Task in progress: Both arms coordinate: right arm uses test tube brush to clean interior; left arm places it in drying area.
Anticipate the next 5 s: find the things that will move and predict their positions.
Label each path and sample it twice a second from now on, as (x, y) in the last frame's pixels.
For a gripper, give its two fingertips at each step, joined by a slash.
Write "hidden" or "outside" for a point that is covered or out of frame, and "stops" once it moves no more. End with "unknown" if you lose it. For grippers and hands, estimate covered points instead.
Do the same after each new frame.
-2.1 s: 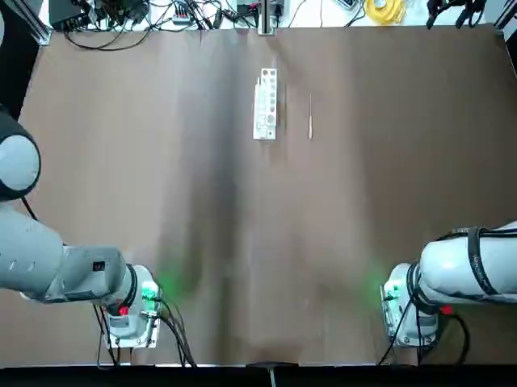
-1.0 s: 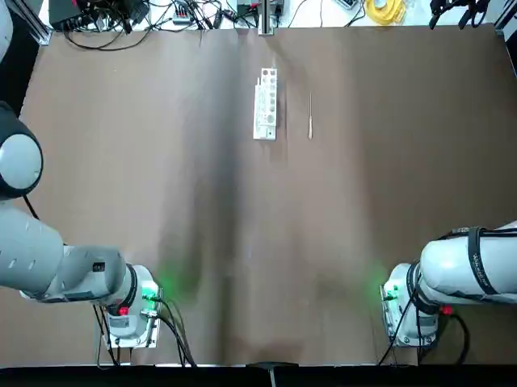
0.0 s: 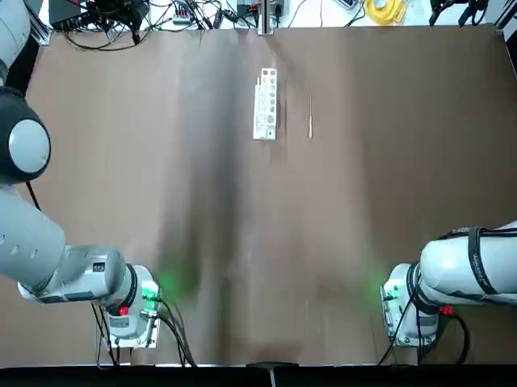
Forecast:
left gripper: (109, 39)/(137, 44) (112, 39)/(139, 43) (113, 39)/(141, 41) (118, 43)/(144, 45) (120, 45)/(145, 47) (120, 45)/(145, 47) (121, 45)/(146, 47) (122, 46)/(147, 47) (122, 46)/(147, 49) stops
right gripper: (428, 28)/(460, 27) (418, 24)/(444, 27) (413, 28)/(439, 31) (388, 34)/(412, 35) (371, 44)/(395, 44) (365, 48)/(389, 48) (355, 57)/(379, 57) (345, 64)/(368, 64) stops

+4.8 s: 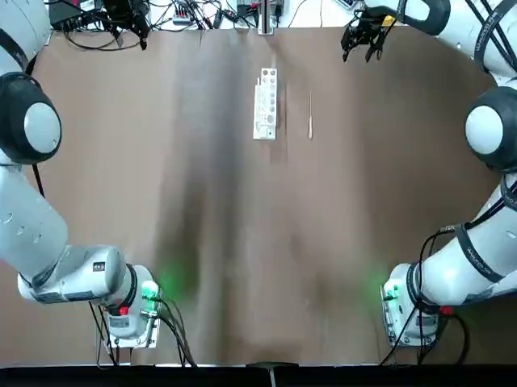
thin white test tube brush: (310, 120) (310, 120) (310, 120) (310, 120) (310, 120) (310, 120) (310, 120) (310, 120) (315, 119) (323, 116) (331, 114)
right gripper: (344, 62)/(367, 63) (346, 61)/(368, 62) (342, 63)/(364, 64) (321, 69)/(342, 72) (308, 79)/(327, 82) (305, 92)/(320, 94) (305, 100)/(317, 101) (307, 103)/(314, 103) (312, 102)/(315, 102) (316, 99)/(319, 99) (321, 96)/(323, 96)

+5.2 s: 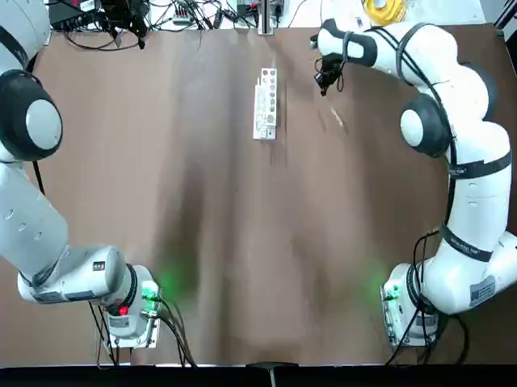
thin white test tube brush: (334, 113) (335, 97) (330, 88) (325, 80) (313, 72) (299, 64) (287, 54) (278, 46) (274, 43) stops
right gripper: (322, 95)/(325, 95) (319, 82)/(320, 83) (314, 74)/(316, 75) (310, 66)/(312, 67) (301, 56)/(303, 58) (292, 46)/(293, 47) (283, 34)/(284, 36) (276, 23)/(277, 26) stops

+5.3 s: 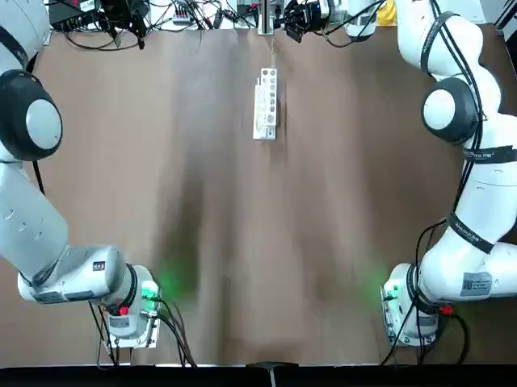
right gripper: (272, 23)/(274, 26) (273, 23)/(274, 26) (273, 23)/(274, 26) (273, 23)/(275, 26) (273, 22)/(275, 24) (274, 20)/(275, 23) (274, 20)/(275, 23) (273, 21)/(275, 23) (272, 22)/(273, 24) (271, 27)/(272, 30) (270, 34)/(272, 36)

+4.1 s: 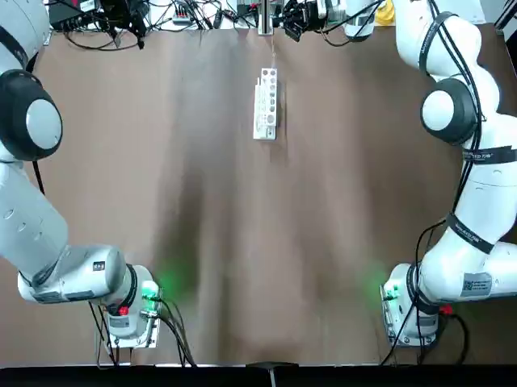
thin white test tube brush: (273, 45) (273, 50) (272, 55) (272, 58) (273, 57) (273, 52) (275, 47) (277, 41) (287, 44) (308, 58) (329, 75)
right gripper: (271, 22)/(273, 24) (271, 28)/(272, 31) (270, 35)/(272, 37) (270, 39)/(272, 41) (271, 38)/(273, 40) (271, 31)/(273, 34) (273, 24)/(275, 27) (276, 18)/(277, 20) (284, 21)/(286, 23) (300, 37)/(302, 39) (318, 53)/(320, 54)

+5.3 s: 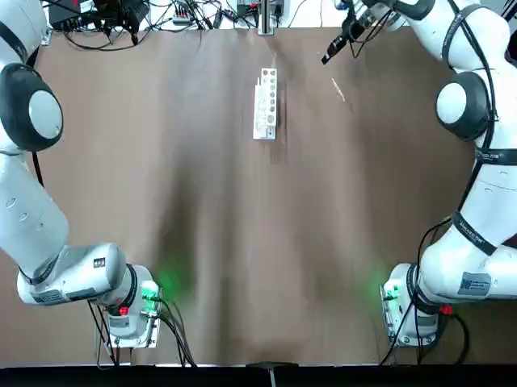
thin white test tube brush: (335, 85) (321, 91) (315, 99) (312, 105) (313, 110) (317, 112) stops
left gripper: (111, 44)/(136, 45) (115, 50)/(139, 51) (121, 53)/(144, 54) (126, 55)/(148, 56) (130, 52)/(153, 55) (129, 49)/(150, 53) (117, 31)/(139, 34) (135, 31)/(156, 34) (165, 39)/(182, 43) (187, 42)/(199, 49) (211, 43)/(216, 55)
right gripper: (323, 62)/(325, 64) (313, 67)/(315, 68) (310, 77)/(313, 77) (309, 85)/(312, 85) (311, 90)/(314, 90) (309, 83)/(321, 90) (328, 66)/(345, 73) (358, 38)/(379, 43) (377, 17)/(399, 23) (384, 10)/(403, 17) (395, 25)/(419, 27)

